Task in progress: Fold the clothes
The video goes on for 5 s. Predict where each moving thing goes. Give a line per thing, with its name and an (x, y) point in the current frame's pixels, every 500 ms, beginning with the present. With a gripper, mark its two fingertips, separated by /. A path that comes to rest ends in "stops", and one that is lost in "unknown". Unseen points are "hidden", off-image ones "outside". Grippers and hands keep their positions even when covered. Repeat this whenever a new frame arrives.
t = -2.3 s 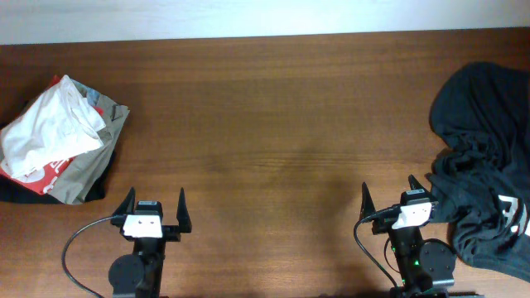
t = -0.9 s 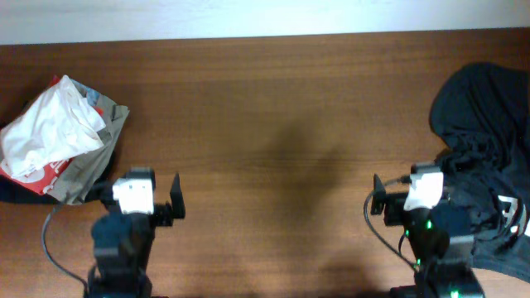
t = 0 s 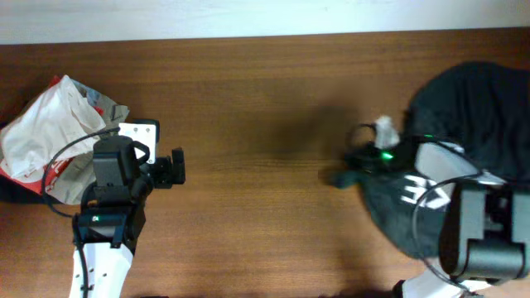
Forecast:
dark Nike T-shirt: (457, 159) (374, 152) (374, 152) (261, 125) (260, 124) (257, 125) (259, 131) (279, 134) (285, 131) (282, 130) (284, 136)
robot's left gripper: (134, 151)/(179, 153) (206, 148)/(239, 155) (289, 182)/(289, 182) (171, 152)/(208, 144) (210, 218)/(242, 208) (205, 210)/(205, 210) (181, 211)/(181, 211) (186, 210)/(186, 210) (192, 159)/(192, 159) (212, 169)/(230, 169) (230, 119)/(230, 119)
robot's right gripper: (357, 166)/(357, 166) (390, 138)/(429, 153) (399, 143)/(437, 160) (401, 144)/(441, 160) (401, 143)/(441, 160) (399, 144)/(438, 161) (369, 147)/(380, 152) (445, 173)/(445, 173) (413, 137)/(414, 138) (403, 167)/(415, 173) (405, 170)/(415, 173)

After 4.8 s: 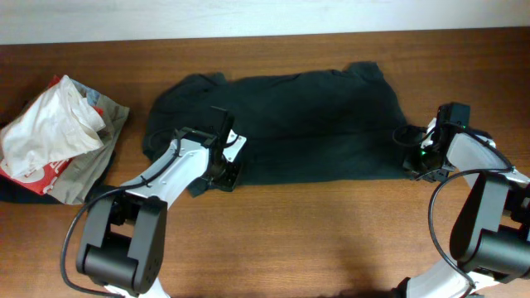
dark Nike T-shirt: (280, 129) (290, 145) (299, 162) (303, 168) (301, 166) (303, 168) (303, 187) (305, 199) (308, 199) stops
robot's left gripper: (229, 179)/(229, 179) (176, 153)/(205, 157) (180, 215)/(185, 214) (205, 90)/(231, 100) (226, 82)/(226, 82) (221, 112)/(221, 112) (203, 145)/(203, 145) (206, 199)/(206, 199) (207, 180)/(221, 182) (227, 218)/(227, 218) (264, 165)/(281, 176)
robot's right gripper: (405, 169)/(415, 173) (404, 169)/(414, 173) (438, 220)/(439, 220) (406, 154)/(436, 171) (401, 84)/(423, 88) (401, 104)/(402, 104) (443, 156)/(444, 156) (447, 203)/(450, 204) (435, 196)/(456, 208) stops

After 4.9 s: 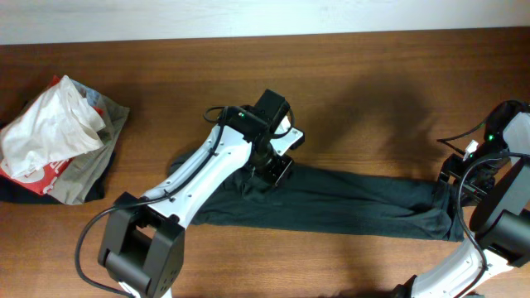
dark Nike T-shirt: (311, 199) (310, 199) (311, 199) (311, 176) (305, 146) (292, 146) (270, 147) (270, 147) (273, 146) (277, 145) (279, 145)
robot's left gripper: (277, 174)/(283, 178) (223, 166)/(224, 166) (194, 210)/(210, 212) (197, 191)/(225, 192) (177, 151)/(213, 148) (170, 158)/(207, 153) (166, 154)/(203, 148) (173, 136)/(204, 137) (202, 151)/(203, 151) (252, 126)/(254, 127) (227, 97)/(259, 105)
robot's right gripper: (433, 193)/(454, 206) (433, 193)/(454, 206) (432, 192)/(453, 206) (419, 197)/(443, 213) (421, 134)/(458, 140) (426, 160)/(426, 160) (306, 149)/(322, 141) (334, 145)/(370, 140) (335, 146)/(371, 140) (377, 143)/(415, 144) (377, 144)/(415, 146)

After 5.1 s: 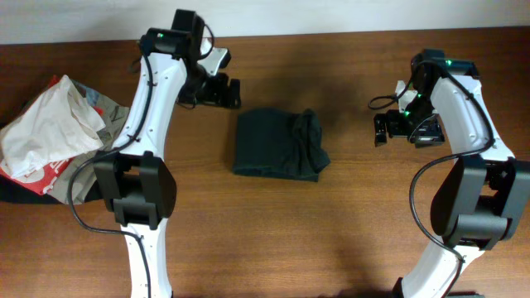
dark Nike T-shirt: (279, 145) (242, 136) (63, 116) (59, 122) stops
robot's left gripper: (210, 100)/(243, 105) (220, 113)/(222, 113) (15, 119)/(18, 117) (74, 84)/(117, 77) (109, 164)/(159, 165) (119, 230)/(170, 231) (119, 230)/(171, 232) (119, 230)/(171, 232) (119, 230)/(171, 232) (141, 181)/(189, 189) (138, 188)/(184, 190)
robot's right gripper: (377, 144)/(415, 146) (377, 147)/(415, 149) (377, 149)/(416, 151) (367, 142)/(403, 146) (393, 147)/(440, 149) (390, 187)/(436, 189) (366, 188)/(410, 179) (365, 184)/(409, 175) stops

